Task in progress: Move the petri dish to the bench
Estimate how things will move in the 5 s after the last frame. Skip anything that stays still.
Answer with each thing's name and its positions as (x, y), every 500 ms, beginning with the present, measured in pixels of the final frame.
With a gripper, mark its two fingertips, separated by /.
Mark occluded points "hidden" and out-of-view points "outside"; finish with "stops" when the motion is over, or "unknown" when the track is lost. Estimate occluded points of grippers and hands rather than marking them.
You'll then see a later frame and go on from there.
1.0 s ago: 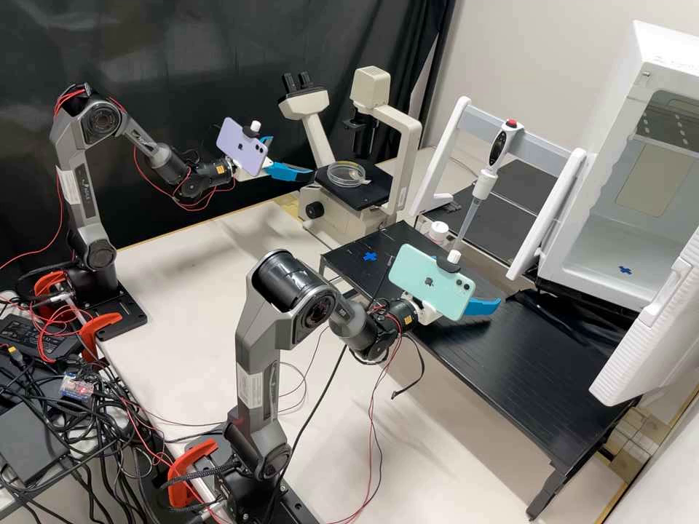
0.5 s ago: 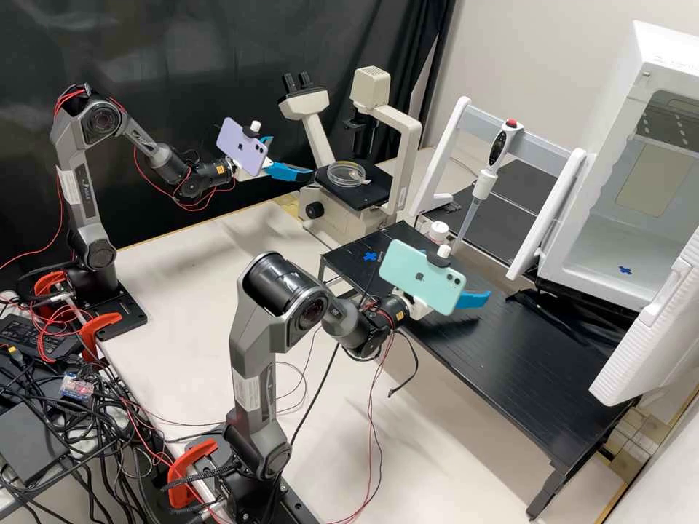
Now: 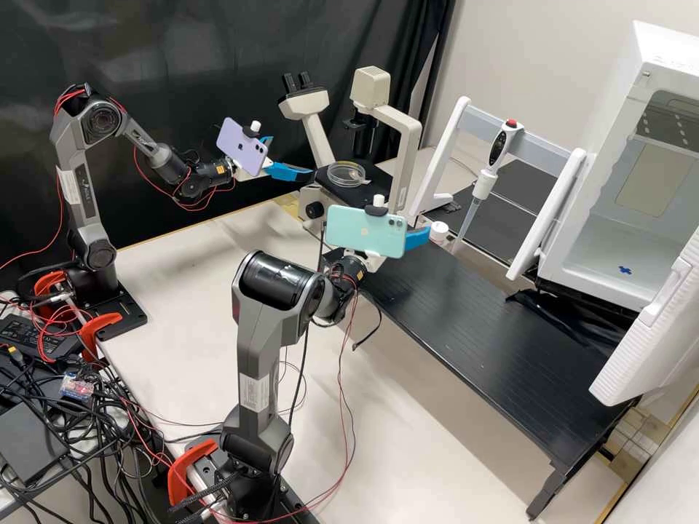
robot's right gripper: (431, 231)/(362, 211) (389, 181)/(321, 177) (385, 172)/(322, 167) (383, 177)/(322, 165) (363, 176)/(336, 169) (361, 185)/(334, 177) (375, 192)/(317, 175) (386, 192)/(329, 168) (388, 192)/(331, 172) (373, 188)/(346, 180) (374, 189)/(347, 180)

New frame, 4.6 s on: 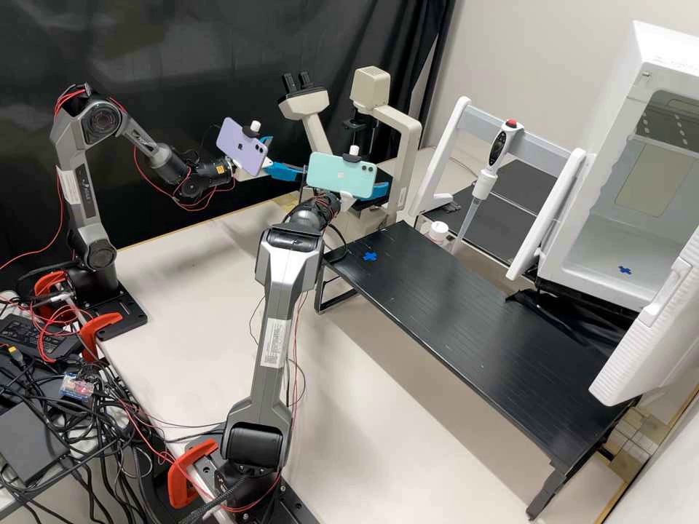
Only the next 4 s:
clear petri dish: hidden hidden hidden hidden hidden hidden (372, 219) (379, 239) (371, 245)
robot's right gripper: (374, 188)/(347, 180) (373, 189)/(347, 180) (375, 190)/(348, 181) (376, 192)/(349, 182) (367, 188)/(339, 178) (372, 194)/(342, 183) (391, 222)/(360, 212) (395, 247)/(363, 235) (406, 264)/(339, 238)

